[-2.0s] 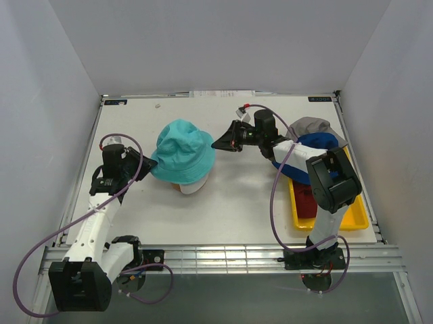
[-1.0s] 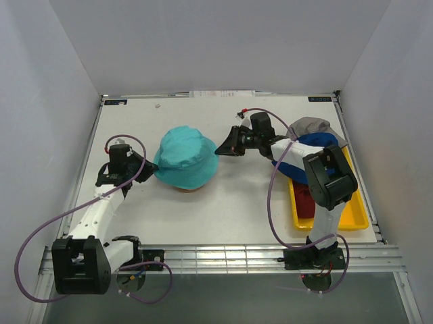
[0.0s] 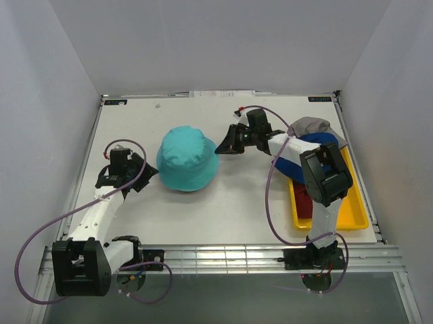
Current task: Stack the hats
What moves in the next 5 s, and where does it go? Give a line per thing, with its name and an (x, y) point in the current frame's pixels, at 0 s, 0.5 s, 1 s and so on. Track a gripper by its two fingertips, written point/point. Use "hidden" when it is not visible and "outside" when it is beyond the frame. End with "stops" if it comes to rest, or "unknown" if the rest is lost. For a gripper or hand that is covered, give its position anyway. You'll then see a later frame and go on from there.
dark blue bucket hat: (310, 159) (310, 159) (310, 159) (310, 159) (310, 159) (310, 159) (310, 157) (310, 140) (277, 118) (219, 108) (181, 125)
robot's left gripper: (148, 181)/(157, 171) (145, 173)/(155, 162) (144, 164)/(154, 153) (144, 143)/(154, 133) (157, 118)/(168, 110) (165, 119)/(176, 112) (168, 120)/(179, 113) (169, 120)/(180, 113) (173, 116)/(182, 107) (162, 96)/(170, 85) (157, 95)/(165, 83)
robot's right gripper: (216, 152)/(216, 152) (214, 145)/(214, 145) (212, 139)/(216, 140) (224, 125)/(232, 125) (299, 129)/(317, 133) (315, 148)/(330, 153) (318, 152)/(320, 152) (319, 121)/(319, 121) (280, 100)/(280, 100) (213, 86)/(213, 86) (189, 110)/(189, 110)

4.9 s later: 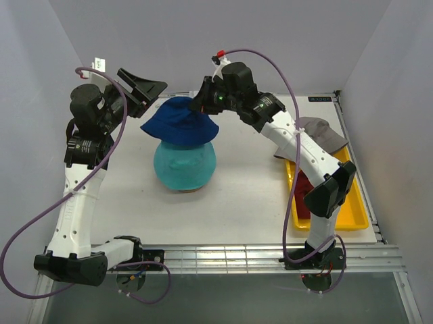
dark blue bucket hat: (181, 122) (181, 138) (183, 144) (184, 149) (184, 153) stops
robot's left gripper: (157, 94)/(165, 83) (154, 101)/(163, 90) (149, 120)/(158, 107) (138, 146)/(146, 130) (146, 168)/(153, 151) (150, 168)/(154, 154) (152, 164)/(153, 159) (153, 162)/(153, 162) (152, 163)/(152, 163) (153, 167)/(153, 167) (152, 168)/(152, 168)
robot's right gripper: (190, 106)/(190, 106) (183, 124)/(183, 124) (188, 137)/(188, 137) (186, 150)/(186, 150) (188, 154)/(188, 154) (188, 154)/(188, 154) (188, 154)/(189, 154) (187, 154)/(190, 153) (188, 150)/(198, 146) (220, 145)/(229, 146) (217, 146)/(222, 148)

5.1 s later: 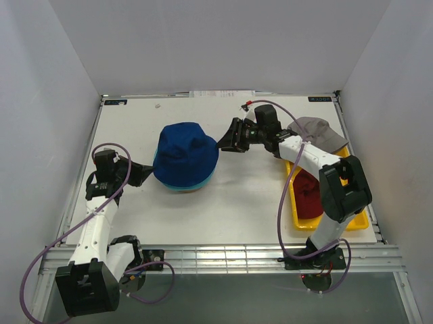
robot's left gripper: (152, 168)/(152, 168) (152, 168)/(152, 168) (152, 168)/(152, 168) (152, 168)/(152, 168) (153, 169)/(153, 169) (153, 171)/(153, 171) (153, 171)/(153, 171) (149, 180)/(152, 173) (142, 171)/(149, 157) (138, 139)/(147, 126) (150, 112)/(161, 102)
robot's right gripper: (216, 146)/(221, 149) (213, 143)/(217, 146) (213, 145)/(217, 149) (212, 147)/(215, 150) (214, 150)/(214, 150) (216, 153)/(216, 153) (216, 153)/(216, 153) (222, 153)/(224, 154) (224, 146)/(228, 147) (253, 127)/(260, 129) (302, 147)/(315, 151)

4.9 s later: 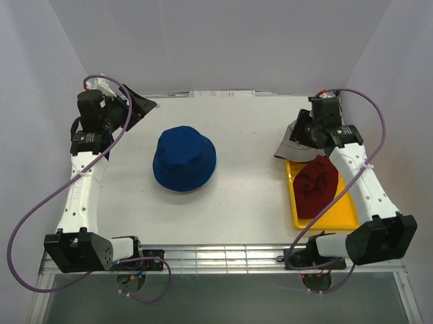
dark red bucket hat: (315, 187) (315, 187) (315, 185) (314, 165) (295, 136) (245, 105) (196, 113) (188, 103) (186, 103) (186, 105) (186, 109)
robot's left gripper: (143, 114)/(155, 103) (158, 115)/(170, 105) (159, 115)/(171, 105) (161, 116)/(173, 106) (164, 118)/(177, 108) (164, 121)/(175, 109) (146, 112)/(159, 99) (161, 132)/(163, 115) (165, 128)/(161, 111) (167, 126)/(161, 110) (166, 122)/(163, 115)
robot's right gripper: (292, 137)/(304, 141) (309, 166)/(323, 172) (307, 172)/(319, 177) (316, 144)/(316, 144) (302, 120)/(302, 120) (256, 85)/(256, 85) (200, 91)/(200, 91) (195, 77)/(195, 77) (194, 80)/(194, 80) (192, 81)/(192, 81) (192, 83)/(192, 83)

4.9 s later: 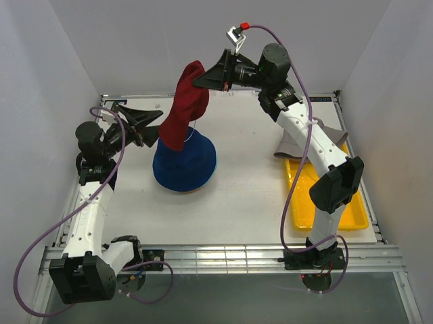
dark red bucket hat: (185, 106) (188, 116) (188, 124) (189, 126) (188, 128) (187, 130) (184, 131) (182, 130) stops
robot's left gripper: (167, 125)/(162, 112) (166, 124)/(166, 124) (167, 129)/(167, 129) (166, 133)/(166, 133) (166, 134)/(166, 134) (163, 135)/(163, 135) (157, 136)/(157, 136) (153, 137)/(154, 137) (153, 141)/(153, 141) stops
robot's right gripper: (191, 82)/(191, 82) (193, 93)/(193, 93) (194, 104)/(194, 104) (198, 107)/(198, 107) (200, 108)/(200, 108) (200, 113)/(201, 113) (195, 111)/(201, 113) (203, 112)/(215, 114) (213, 130)/(224, 135) (207, 128)/(215, 136) (205, 129)/(212, 140)

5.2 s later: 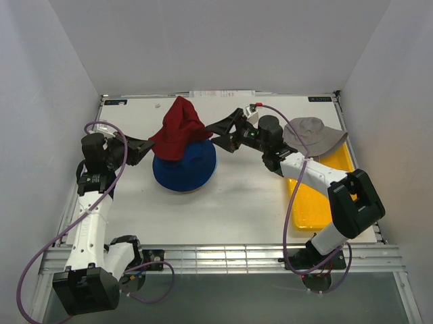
dark red bucket hat: (180, 130) (179, 130) (178, 129) (178, 133) (179, 140) (181, 148) (182, 153) stops
robot's left gripper: (153, 142)/(153, 142) (153, 142)/(153, 142) (153, 143)/(153, 143) (151, 144)/(151, 144) (150, 148)/(150, 148) (149, 150)/(149, 150) (151, 155)/(151, 155) (152, 158)/(152, 158) stops
robot's right gripper: (206, 128)/(210, 139) (201, 128)/(202, 136) (202, 132)/(202, 132) (206, 136)/(206, 136) (209, 141)/(209, 141) (211, 153)/(211, 153) (212, 162)/(212, 162) (211, 162)/(212, 162) (218, 153)/(220, 155) (214, 142)/(217, 147) (210, 141)/(213, 144)

